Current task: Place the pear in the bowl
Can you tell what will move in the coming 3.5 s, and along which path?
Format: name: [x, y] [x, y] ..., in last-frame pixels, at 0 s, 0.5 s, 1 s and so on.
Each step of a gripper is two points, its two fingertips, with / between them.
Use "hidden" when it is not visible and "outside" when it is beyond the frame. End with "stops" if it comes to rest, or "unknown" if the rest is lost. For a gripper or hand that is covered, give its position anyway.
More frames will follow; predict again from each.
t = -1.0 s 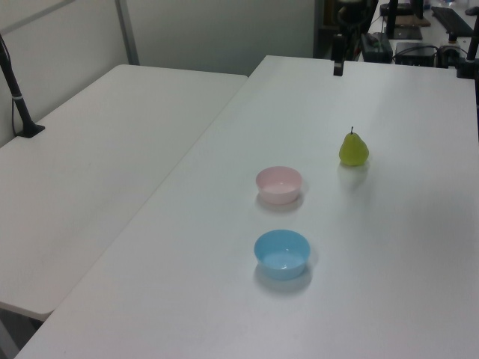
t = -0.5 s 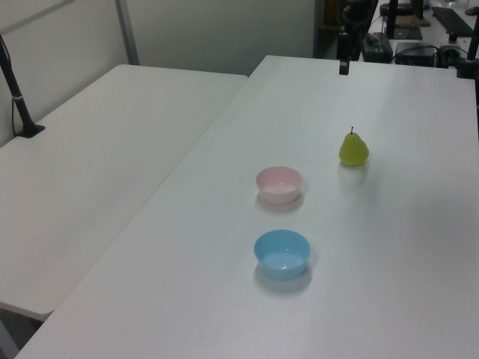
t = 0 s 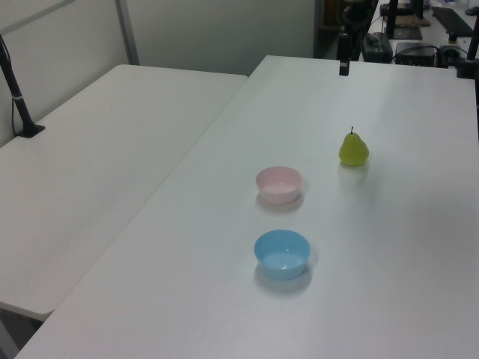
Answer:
green pear: [354, 150] [354, 150] [354, 150] [354, 150] [343, 144] [311, 130] [290, 160] [280, 180]
gripper: [354, 61]/[344, 75] [354, 99]/[346, 115] [356, 125]/[352, 144] [354, 142]/[353, 162] [345, 137]/[343, 151] [315, 124]/[309, 137] [294, 156]/[285, 168] [287, 173]/[276, 187]

